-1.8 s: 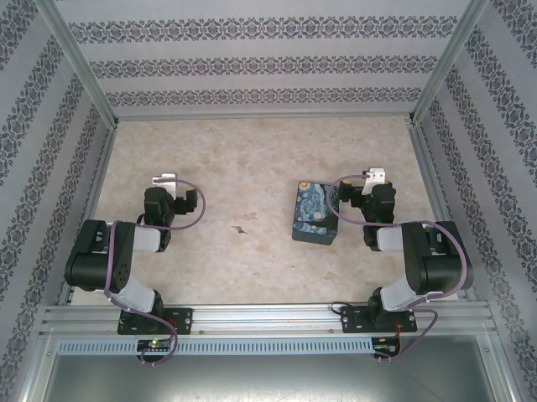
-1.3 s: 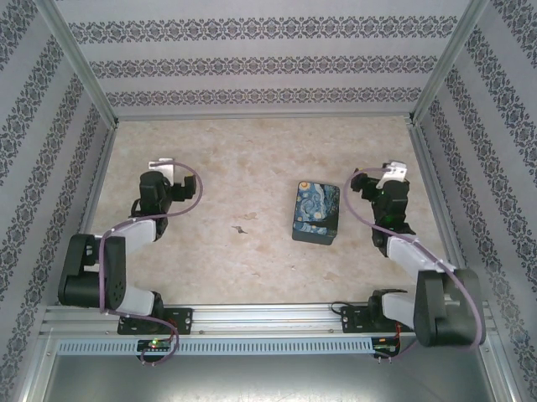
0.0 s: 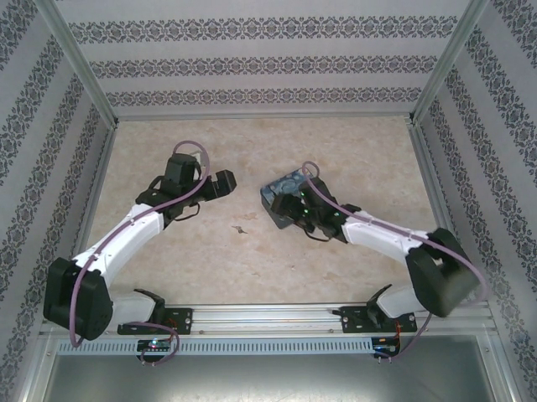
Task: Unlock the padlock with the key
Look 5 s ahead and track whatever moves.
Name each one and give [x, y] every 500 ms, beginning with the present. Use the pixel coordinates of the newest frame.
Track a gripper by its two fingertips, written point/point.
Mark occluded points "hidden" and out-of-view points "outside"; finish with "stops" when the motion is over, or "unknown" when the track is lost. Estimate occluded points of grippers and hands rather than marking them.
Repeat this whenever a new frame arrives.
blue Starry Night tin box: [289, 199] [286, 193] [284, 189] [278, 189] [272, 189] stops
small blue padlock: hidden hidden [286, 209] [279, 210] [270, 210] [270, 210] hidden hidden hidden hidden hidden
robot's left gripper: [207, 188]/[232, 181] [216, 194]/[241, 185] [236, 191]/[261, 182] [244, 192]/[267, 182] [236, 197]/[260, 187] [202, 196]/[226, 181] [184, 199]/[204, 180] [183, 201]/[201, 181] [183, 201]/[201, 181] [185, 202]/[203, 182] [191, 207]/[206, 186]
robot's right gripper: [275, 207]/[295, 218] [287, 174]/[304, 187] [305, 174]/[321, 187] [287, 183]/[303, 193] [291, 188]/[308, 198] [254, 226]/[267, 223] [239, 231]/[251, 226] [234, 231]/[245, 224] [235, 231]/[243, 226] [238, 231]/[238, 231] [244, 214]/[245, 214]

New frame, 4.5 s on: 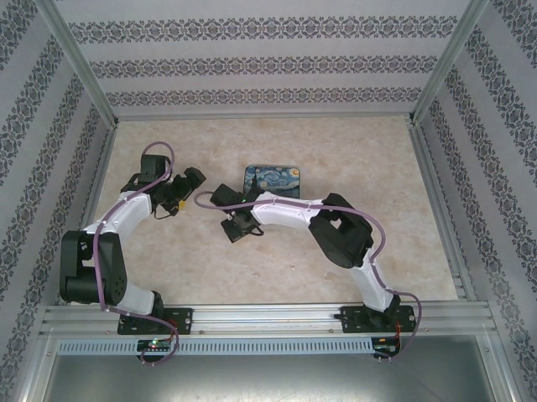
robot's left gripper: [185, 202]/[203, 182] [191, 207]/[206, 186] [218, 203]/[230, 180] [240, 199]/[252, 176] [253, 192]/[259, 173] [269, 185]/[270, 174] [270, 182]/[270, 178] [269, 181]/[269, 179] [268, 183]/[269, 176] [269, 178]/[269, 178] [269, 173]/[269, 173]
robot's right gripper: [238, 231]/[238, 231] [245, 214]/[245, 214] [261, 190]/[262, 190] [271, 185]/[271, 185] [272, 188]/[272, 188] [267, 180]/[268, 180] [270, 177]/[270, 178] [272, 179]/[273, 179] [272, 180]/[272, 180] [272, 181]/[272, 181] [280, 180]/[293, 185]

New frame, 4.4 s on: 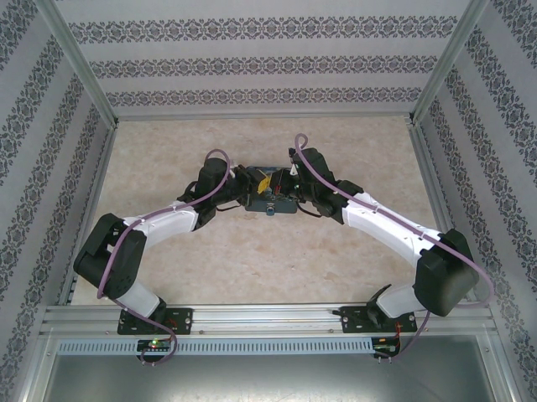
small metal key: [269, 189] [272, 181] [275, 173] [277, 168] [277, 169] [279, 176] hidden hidden hidden hidden hidden
robot's left gripper: [269, 180]/[269, 179] [268, 178]/[268, 178] [272, 165]/[272, 165] [275, 154]/[275, 154] [279, 156]/[279, 156] [272, 164]/[282, 157] [267, 170]/[279, 156] [269, 187]/[279, 174] [271, 188]/[278, 178] [277, 184]/[277, 184] [279, 177]/[279, 177]
robot's right gripper: [272, 180]/[272, 181] [273, 181]/[285, 186] [288, 177]/[296, 183] [280, 165]/[284, 170] [277, 165]/[279, 168] [278, 171]/[278, 171] [283, 181]/[283, 181] [284, 186]/[285, 185] [277, 187]/[278, 186] [275, 190]/[276, 190] [289, 177]/[306, 175]

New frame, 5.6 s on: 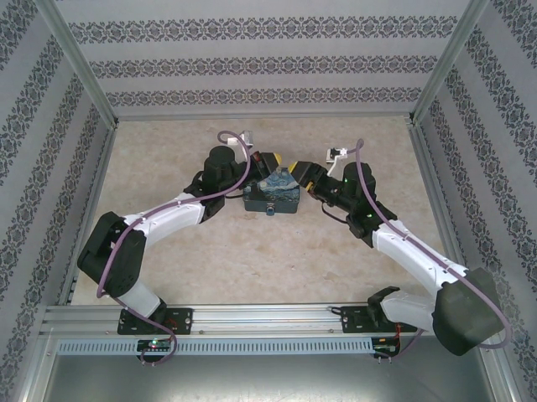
small metal key: [280, 169] [279, 159] [279, 157] [279, 156] [279, 156] [279, 156] [278, 156] [277, 157] [277, 160] stops
robot's left gripper: [280, 159]/[280, 159] [279, 148]/[279, 148] [279, 145]/[279, 145] [280, 145]/[280, 145] [280, 145]/[280, 145] [280, 146]/[280, 146] [280, 146]/[280, 146] [280, 145]/[280, 145] [266, 154]/[276, 141] [250, 186]/[270, 177] [252, 219]/[267, 218]
robot's right gripper: [290, 167]/[296, 174] [285, 156]/[288, 161] [281, 152]/[282, 156] [280, 154]/[281, 157] [279, 153]/[280, 156] [278, 154]/[279, 155] [278, 154]/[279, 155] [278, 156]/[278, 156] [280, 160]/[280, 160] stops

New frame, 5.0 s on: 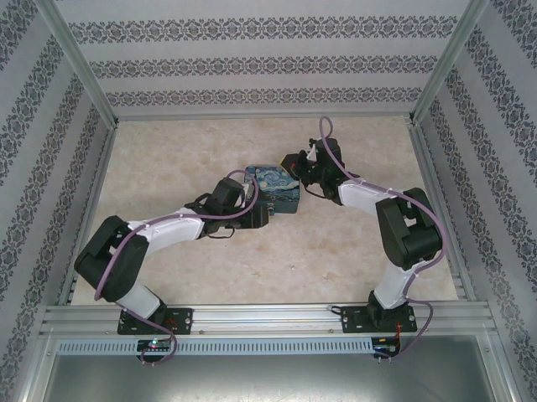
robot's left gripper: [252, 218]/[267, 218] [258, 218]/[271, 219] [263, 213]/[273, 215] [269, 210]/[279, 211] [274, 210]/[283, 209] [275, 209]/[283, 206] [276, 208]/[281, 206] [277, 206]/[284, 202] [277, 210]/[283, 205] [278, 207]/[283, 203] [278, 205]/[282, 202]

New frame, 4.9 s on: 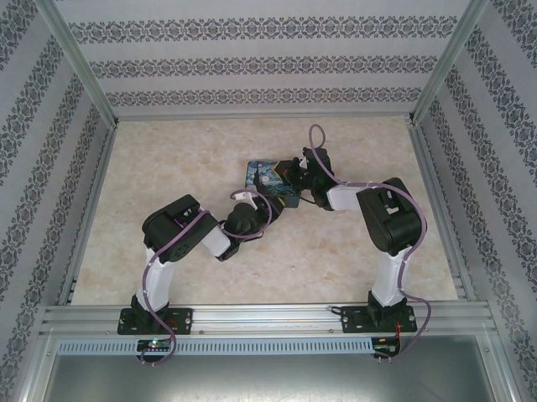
blue Starry Night tin box: [273, 184] [274, 185] [274, 186] [274, 190] [277, 193] [281, 195] [278, 193] [275, 192] [273, 191] stops
small metal key: [273, 171] [278, 167] [284, 174] [293, 207] [292, 233] [289, 225] [286, 222] [283, 219] [281, 217] stops
robot's left gripper: [278, 205]/[282, 202] [279, 204]/[280, 204] [276, 208]/[276, 208] [272, 212]/[273, 212] [274, 214]/[275, 213] [277, 216]/[278, 215] [273, 214]/[274, 213] stops
robot's right gripper: [274, 169]/[274, 169] [274, 168]/[274, 168] [288, 164]/[288, 164] [296, 211]/[296, 211] [294, 232]/[294, 232] [293, 224]/[294, 224] [290, 228]/[290, 229] [287, 221]/[287, 222] [284, 217]/[284, 217] stops

